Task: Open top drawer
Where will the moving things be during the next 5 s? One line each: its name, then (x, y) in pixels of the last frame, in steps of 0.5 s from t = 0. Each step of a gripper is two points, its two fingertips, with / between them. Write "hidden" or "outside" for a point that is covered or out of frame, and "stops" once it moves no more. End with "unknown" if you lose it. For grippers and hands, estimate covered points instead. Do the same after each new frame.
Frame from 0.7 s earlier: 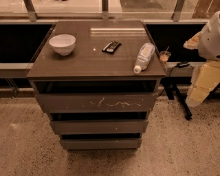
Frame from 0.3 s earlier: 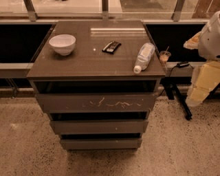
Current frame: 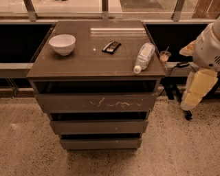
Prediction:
robot gripper: (180, 52)/(185, 108) (168, 76)/(174, 127) (161, 84)/(166, 132) (156, 84)/(160, 131) (151, 85)/(153, 129) (143, 84)/(142, 125) (140, 84)/(139, 122) (141, 85)/(141, 121) (141, 86)/(141, 119) (141, 88)/(140, 116) (139, 90)/(138, 112)

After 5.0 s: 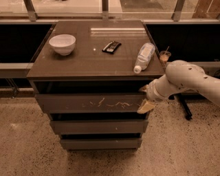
scratched gray drawer: (96, 98) (96, 98) (96, 99) (96, 99) (96, 101) (96, 104) (96, 107) (96, 107) (96, 107) (95, 108) (95, 113)
robot gripper: (139, 90)/(138, 112) (138, 91)/(138, 110) (137, 92)/(137, 109) (137, 92)/(137, 112) (136, 95)/(138, 115) (135, 99)/(140, 120) (135, 102)/(141, 124) (135, 93)/(145, 129) (135, 99)/(143, 127) (136, 108)/(141, 124) (138, 115)/(141, 123)

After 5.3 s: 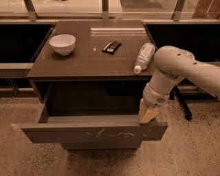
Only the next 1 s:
robot gripper: (140, 120)/(141, 122) (136, 112)/(142, 123) (130, 100)/(144, 124)

